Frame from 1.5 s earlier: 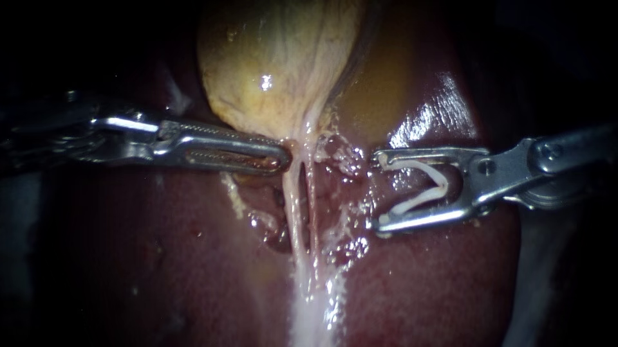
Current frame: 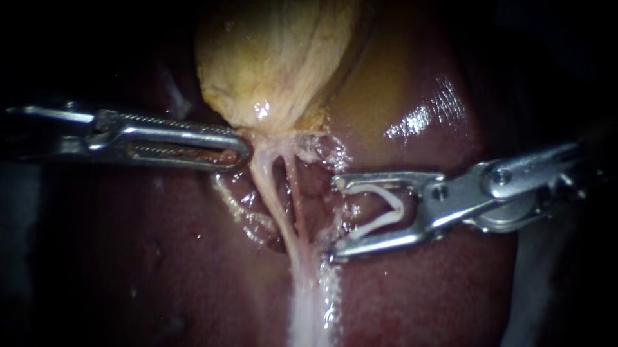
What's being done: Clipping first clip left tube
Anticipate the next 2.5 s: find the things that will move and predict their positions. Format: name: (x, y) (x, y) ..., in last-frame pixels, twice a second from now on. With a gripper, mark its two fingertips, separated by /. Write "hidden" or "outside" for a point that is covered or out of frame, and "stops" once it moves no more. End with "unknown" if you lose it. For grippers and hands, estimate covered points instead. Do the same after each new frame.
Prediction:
white surgical clip: (374, 210) (332, 229) (300, 249) (286, 259) (281, 262) (275, 266)
right gripper: (333, 183)/(324, 255) (297, 200)/(289, 268) (264, 221)/(261, 285) (249, 237)/(249, 290) (245, 248)/(245, 284) (241, 260)/(240, 279)

